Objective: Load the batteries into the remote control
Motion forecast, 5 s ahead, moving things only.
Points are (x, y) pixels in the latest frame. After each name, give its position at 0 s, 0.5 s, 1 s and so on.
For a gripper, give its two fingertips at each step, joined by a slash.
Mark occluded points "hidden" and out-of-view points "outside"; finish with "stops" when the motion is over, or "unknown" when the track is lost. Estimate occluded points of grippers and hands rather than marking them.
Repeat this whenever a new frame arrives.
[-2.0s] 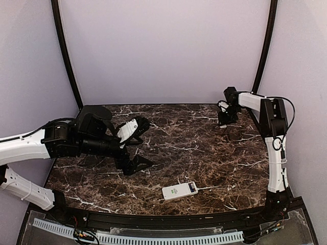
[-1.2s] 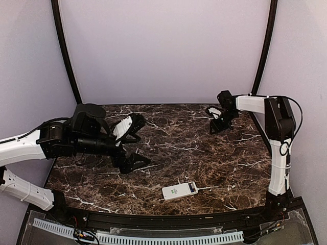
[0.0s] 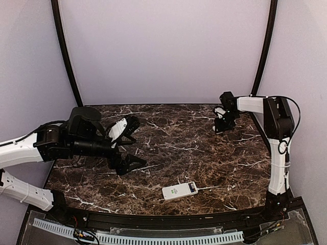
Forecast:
small white battery cover: (217, 129) (198, 141) (182, 158) (176, 168) stops
robot's left gripper: (136, 142)/(146, 163) (131, 142)/(140, 163) (126, 142)/(135, 163) (122, 147)/(133, 167) (122, 157)/(133, 173) (128, 175)/(139, 189) (146, 189)/(152, 201) (153, 190)/(158, 200) (153, 190)/(158, 200) (154, 190)/(158, 199) (150, 186)/(155, 196)
robot's right gripper: (216, 132)/(221, 131) (206, 137)/(210, 135) (182, 166)/(184, 161) (184, 169)/(188, 157) (185, 124)/(202, 122) (197, 177)/(206, 176) (194, 189)/(201, 188) (193, 189)/(198, 188) (192, 189)/(196, 188) (193, 188)/(197, 188) (186, 164)/(197, 163)

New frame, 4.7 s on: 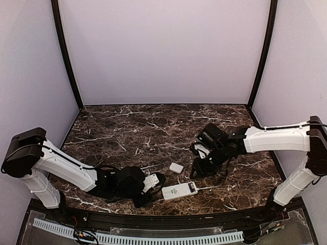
white remote control: (180, 191) (180, 191) (180, 191) (180, 191) (180, 191) (180, 191) (180, 191) (180, 191) (180, 191) (179, 191) (173, 195)
small white battery cover: (176, 168) (176, 168) (176, 168) (178, 175) (178, 176) hidden hidden hidden (193, 168) (195, 167) (196, 169)
robot's left gripper: (153, 190)/(157, 199) (145, 177)/(153, 189) (130, 169)/(140, 181) (127, 168)/(137, 179) (126, 168)/(137, 180) (128, 171)/(138, 184) (129, 171)/(139, 184) (134, 175)/(144, 188) (160, 180)/(167, 200) (170, 187)/(172, 202) (162, 191)/(163, 203)
robot's right gripper: (191, 177)/(197, 177) (175, 158)/(188, 155) (167, 163)/(176, 159) (165, 174)/(169, 171) (164, 174)/(178, 161) (175, 180)/(187, 168) (176, 180)/(183, 172) (181, 177)/(187, 169) (189, 172)/(194, 163) (197, 170)/(201, 159) (197, 173)/(201, 163)

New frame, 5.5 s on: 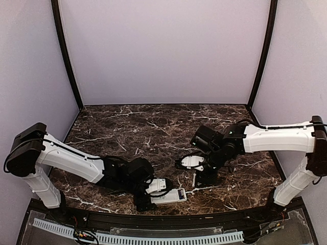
small white battery cover: (195, 180) (189, 186) (185, 192) (184, 194) (182, 194) (181, 195) (180, 195) (181, 195) (182, 195) (185, 195) (185, 195)
robot's left gripper: (155, 188)/(157, 209) (137, 178)/(144, 200) (127, 177)/(140, 192) (129, 177)/(143, 192) (126, 179)/(142, 184) (126, 182)/(142, 187) (127, 181)/(143, 186) (127, 182)/(143, 187) (128, 182)/(144, 187) (131, 182)/(143, 187) (133, 190)/(143, 194)
robot's right gripper: (196, 187)/(197, 176) (194, 196)/(193, 186) (189, 198)/(187, 187) (187, 199)/(185, 188) (185, 201)/(183, 190) (185, 201)/(184, 190) (184, 202)/(184, 190) (185, 203)/(184, 189) (185, 204)/(184, 186) (183, 177)/(190, 171) (189, 192)/(198, 193)

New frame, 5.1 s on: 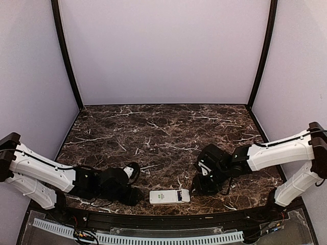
robot's left gripper: (134, 192)/(144, 196) (138, 194)/(148, 198) (138, 194)/(148, 198) (138, 194)/(149, 198) (138, 187)/(148, 192) (175, 187)/(182, 194) (181, 192)/(184, 195) (179, 194)/(180, 196) (178, 195)/(178, 195) (172, 192)/(175, 196) (177, 185)/(180, 207)
robot's right gripper: (190, 194)/(199, 194) (182, 195)/(190, 196) (181, 197)/(188, 197) (182, 195)/(191, 195) (191, 191)/(197, 191) (187, 193)/(193, 194) (186, 195)/(190, 196) (186, 195)/(190, 196) (185, 195)/(190, 196) (184, 194)/(188, 194) (188, 188)/(192, 189)

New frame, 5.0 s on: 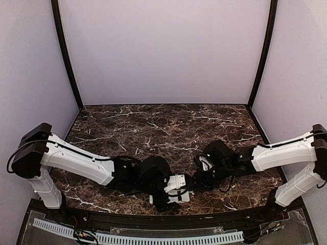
robot's left gripper: (177, 185)/(180, 207) (181, 185)/(182, 205) (183, 189)/(184, 203) stops
robot's right gripper: (188, 188)/(192, 189) (195, 190)/(200, 191) (196, 191)/(200, 192) (195, 192)/(199, 193) (192, 193)/(197, 195) (188, 196)/(193, 199) (185, 196)/(187, 198) (185, 196)/(187, 197) (186, 196)/(187, 197) (187, 193)/(190, 195) (194, 178)/(201, 179)

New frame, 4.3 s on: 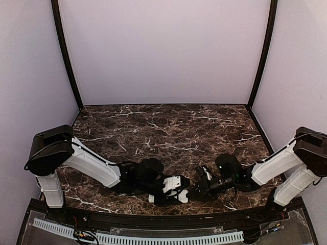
robot's left gripper: (181, 191)/(181, 203) (182, 191)/(182, 203) (181, 191)/(181, 205) (180, 189)/(180, 207) (159, 177)/(164, 193) (134, 187)/(144, 199) (135, 189)/(144, 201) stops
robot's right gripper: (187, 196)/(189, 197) (189, 187)/(195, 188) (198, 180)/(205, 182) (198, 181)/(207, 182) (196, 175)/(199, 162) (193, 200)/(191, 185) (190, 205)/(188, 187) (190, 205)/(186, 189) stops

